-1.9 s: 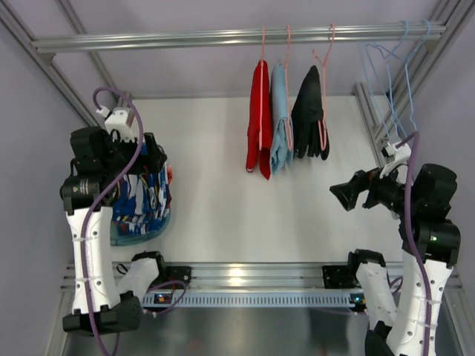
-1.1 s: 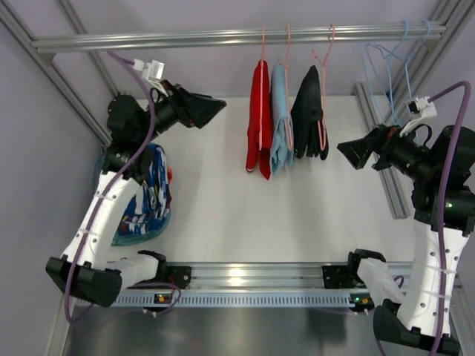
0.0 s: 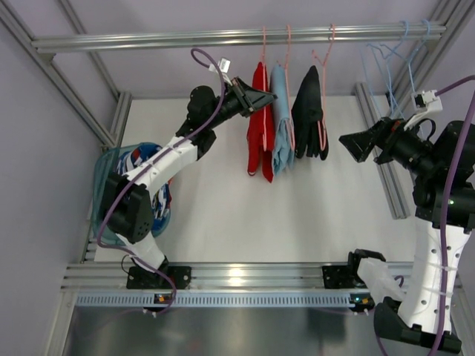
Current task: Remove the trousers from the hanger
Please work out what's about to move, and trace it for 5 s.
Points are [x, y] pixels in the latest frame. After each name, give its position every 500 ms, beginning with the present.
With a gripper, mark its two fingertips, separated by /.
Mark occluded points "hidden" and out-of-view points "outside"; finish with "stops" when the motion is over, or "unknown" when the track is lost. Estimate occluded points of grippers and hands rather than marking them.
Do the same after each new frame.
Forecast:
red trousers: [260, 123] [263, 114] [254, 113] [237, 135] [236, 138] [235, 137] [232, 140] [224, 161] [233, 158] [230, 156] [238, 154]
pink wire hanger: [264, 93] [266, 83] [252, 91] [234, 118] [230, 122] [228, 119] [226, 119] [223, 130] [226, 125] [226, 121] [229, 115]
robot's left gripper: [276, 95]/[276, 95] [277, 83]/[277, 83] [264, 93]/[264, 93] [247, 122]/[247, 122] [242, 128]/[242, 128] [241, 123]/[241, 123] [237, 117]/[240, 118] [190, 123]/[207, 136] [192, 165]/[210, 183] [208, 174]/[224, 192] [216, 158]/[233, 171]
robot's right gripper: [342, 136]/[365, 134] [341, 135]/[364, 131] [341, 116]/[358, 113] [288, 92]/[301, 90] [225, 104]/[233, 99] [215, 101]/[218, 100] [211, 104]/[211, 104] [209, 111]/[209, 111] [213, 105]/[213, 105] [216, 102]/[216, 102] [219, 97]/[219, 97]

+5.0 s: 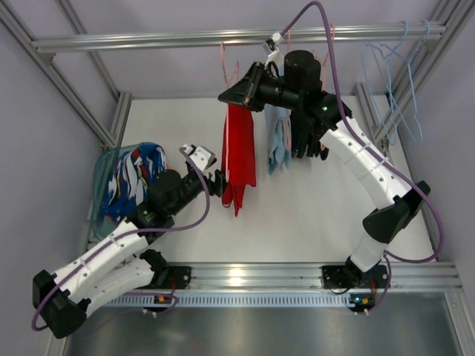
red trousers: [238, 154] [237, 150] [228, 145] [218, 133] [183, 108] [119, 106] [97, 163] [96, 194] [132, 182] stops
pink wire hanger: [229, 115] [229, 110] [232, 116] [236, 126] [238, 132] [240, 135] [244, 135] [251, 135] [261, 133] [315, 124] [358, 151]
robot's left gripper: [216, 158]/[233, 171] [213, 144]/[234, 155] [223, 145]/[224, 146] [209, 124]/[211, 125] [178, 80]/[180, 80] [86, 93]/[89, 93] [52, 176]/[55, 175] [107, 172]/[109, 171] [127, 153]/[147, 154] [125, 137]/[157, 142] [135, 131]/[165, 137]
robot's right gripper: [219, 97]/[219, 97] [219, 93]/[219, 93] [219, 99]/[219, 99] [234, 114]/[234, 114] [236, 123]/[236, 123] [236, 126]/[236, 126] [238, 129]/[238, 129] [247, 134]/[247, 134] [256, 133]/[256, 133] [308, 134]/[308, 134] [357, 168]/[357, 168]

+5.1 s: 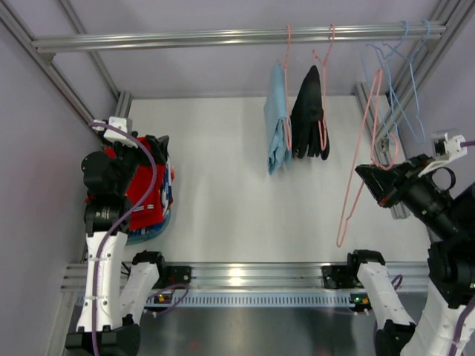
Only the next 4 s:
pink wire hanger: [366, 157] [357, 123] [358, 94] [358, 78] [360, 76] [362, 83] stops
robot's left gripper: [136, 131]/[166, 137] [135, 131]/[165, 137] [133, 134]/[164, 139] [133, 134]/[164, 140] [133, 135]/[164, 140] [133, 136]/[164, 141] [143, 148]/[171, 152] [152, 160]/[178, 165] [146, 160]/[173, 164]
robot's right gripper: [359, 166]/[359, 166] [352, 113]/[352, 113] [357, 74]/[357, 74] [354, 65]/[354, 65] [357, 62]/[359, 63] [351, 67]/[364, 75] [350, 91]/[373, 101] [340, 150]/[366, 144] [323, 195]/[343, 180]

